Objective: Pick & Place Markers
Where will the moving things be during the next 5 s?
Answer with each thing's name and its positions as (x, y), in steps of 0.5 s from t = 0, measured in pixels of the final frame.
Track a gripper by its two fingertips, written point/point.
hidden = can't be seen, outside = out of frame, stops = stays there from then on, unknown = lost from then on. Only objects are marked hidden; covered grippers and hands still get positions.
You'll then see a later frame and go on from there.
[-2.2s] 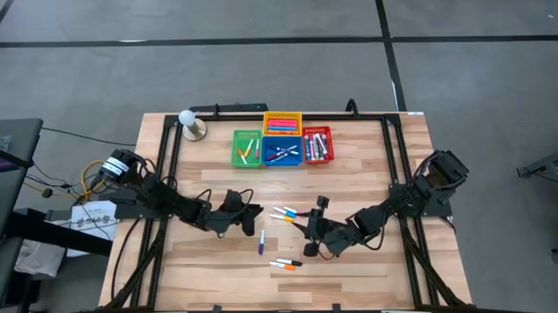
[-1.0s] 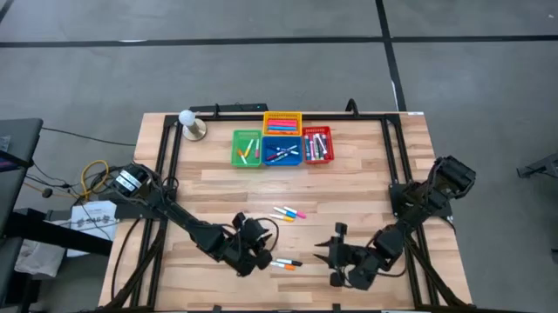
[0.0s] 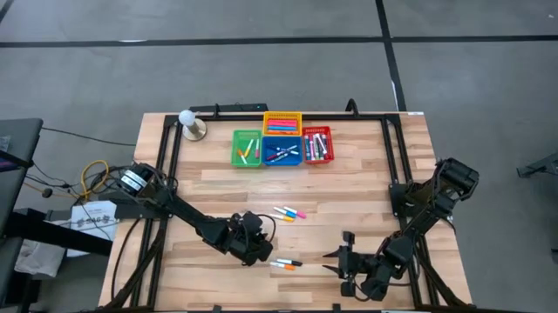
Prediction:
robot's left gripper: (262, 230)/(267, 234) (261, 231)/(266, 235) (258, 232)/(259, 234) (261, 213)/(262, 214) (261, 172)/(263, 174) (251, 135)/(253, 137) (251, 136)/(253, 138) (253, 145)/(259, 152) (254, 209)/(256, 218) (266, 235)/(266, 245) (267, 232)/(267, 241)
robot's right gripper: (323, 266)/(324, 258) (324, 266)/(324, 258) (324, 265)/(324, 258) (317, 250)/(318, 242) (306, 221)/(308, 215) (303, 195)/(305, 189) (304, 195)/(306, 189) (304, 202)/(306, 195) (301, 230)/(302, 223) (300, 222)/(301, 215) (300, 216)/(301, 210)

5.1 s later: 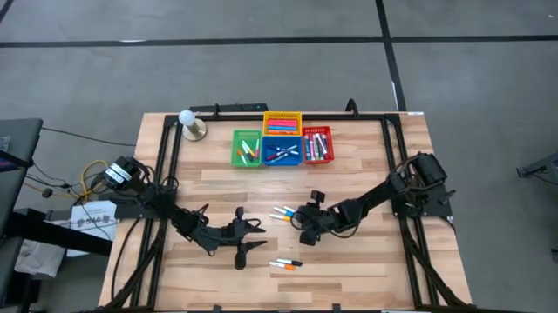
pink-capped marker: (295, 212) (296, 210) (297, 204) (291, 215) (286, 225) stops
robot's left gripper: (267, 232)/(267, 241) (267, 232)/(267, 241) (267, 231)/(268, 240) (271, 225)/(272, 233) (273, 224)/(273, 232) (274, 226)/(275, 235) (275, 223)/(276, 231) (280, 220)/(281, 229) (287, 226)/(286, 235) (287, 224)/(287, 234) (287, 220)/(287, 228)
robot's right gripper: (299, 215)/(301, 209) (301, 212)/(302, 210) (301, 206)/(302, 205) (292, 224)/(292, 222) (290, 227)/(290, 224) (289, 229)/(290, 226) (288, 229)/(289, 226) (287, 226)/(287, 223) (287, 228)/(288, 225) stops

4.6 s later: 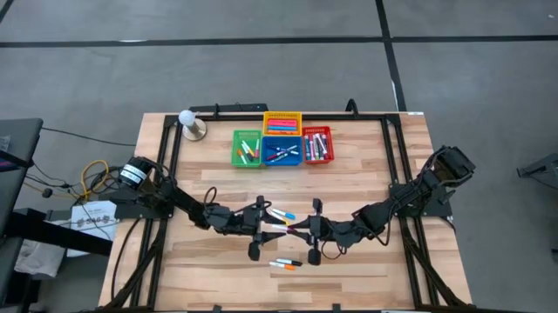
pink-capped marker: (284, 228) (285, 226) (284, 226) (285, 226) (285, 224) (283, 220) hidden hidden hidden hidden (226, 176)
robot's left gripper: (287, 224)/(286, 233) (287, 220)/(287, 228) (287, 222)/(287, 226) (287, 222)/(287, 226) (287, 221)/(287, 225) (287, 222)/(287, 225) (265, 178)/(267, 181) (256, 142)/(257, 143) (253, 169)/(253, 170) (233, 178)/(236, 182) (228, 175)/(231, 179)
robot's right gripper: (288, 231)/(288, 228) (288, 231)/(288, 228) (288, 231)/(288, 228) (288, 231)/(288, 228) (287, 235)/(288, 224) (290, 236)/(292, 218) (302, 224)/(305, 208) stops

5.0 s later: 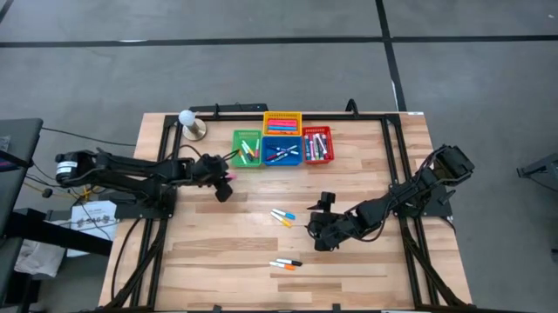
pink-capped marker: (226, 176) hidden hidden hidden (223, 166) (225, 168) (225, 170) (225, 172) hidden hidden (239, 185)
robot's left gripper: (228, 175)/(231, 179) (225, 180)/(227, 184) (226, 180)/(228, 184) (220, 162)/(224, 162) (224, 159)/(228, 159) (222, 164)/(226, 163) (219, 168)/(223, 168) (218, 173)/(222, 173) (223, 186)/(227, 187) (230, 206)/(231, 207) (238, 190)/(239, 191)

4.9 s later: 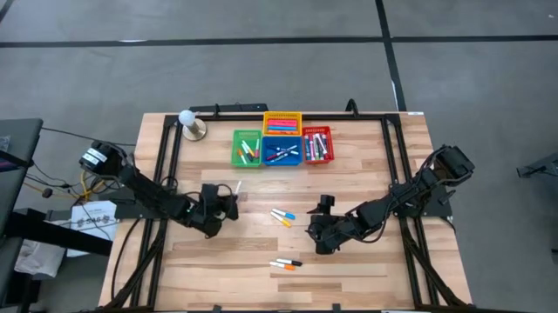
pink-capped marker: (235, 192) (251, 155) stops
robot's left gripper: (235, 197)/(237, 197) (251, 161)/(253, 161) (250, 152)/(253, 152) (250, 151)/(252, 152) (249, 149)/(253, 151) (260, 181)/(262, 186) (264, 239)/(265, 245) (272, 255)/(272, 262) (274, 251)/(274, 257) stops
robot's right gripper: (306, 230)/(307, 214) (304, 230)/(306, 214) (305, 229)/(307, 213) (305, 229)/(307, 213) (305, 229)/(307, 213) (305, 229)/(307, 213) (298, 239)/(299, 223) (309, 269)/(306, 252) (303, 270)/(299, 253) (300, 269)/(295, 253) (299, 266)/(295, 249)

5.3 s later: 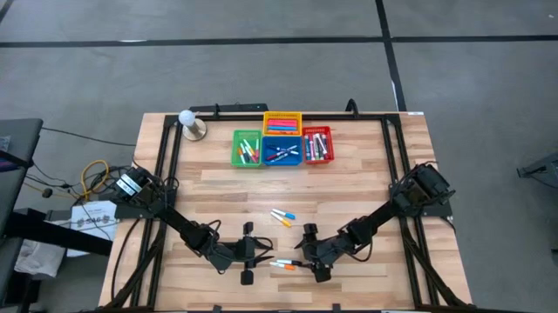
black-capped marker: (289, 262) (289, 257) (289, 258) (291, 253) (292, 249) (293, 250) (294, 250) (294, 250) (293, 250) (293, 251) (292, 236)
robot's left gripper: (274, 251)/(274, 257) (274, 251)/(274, 257) (274, 251)/(274, 257) (274, 251)/(274, 257) (276, 248)/(276, 254) (283, 246)/(282, 252) (290, 250)/(290, 256) (293, 246)/(292, 252) (292, 250)/(292, 252) (292, 252)/(292, 254) (293, 247)/(293, 249)
robot's right gripper: (299, 266)/(295, 249) (297, 268)/(293, 252) (297, 263)/(295, 255) (297, 256)/(296, 254) (296, 250)/(296, 248) (297, 251)/(296, 248) (297, 253)/(296, 250) (297, 253)/(297, 250) (297, 253)/(297, 250) (300, 258)/(299, 250) (312, 253)/(310, 239)

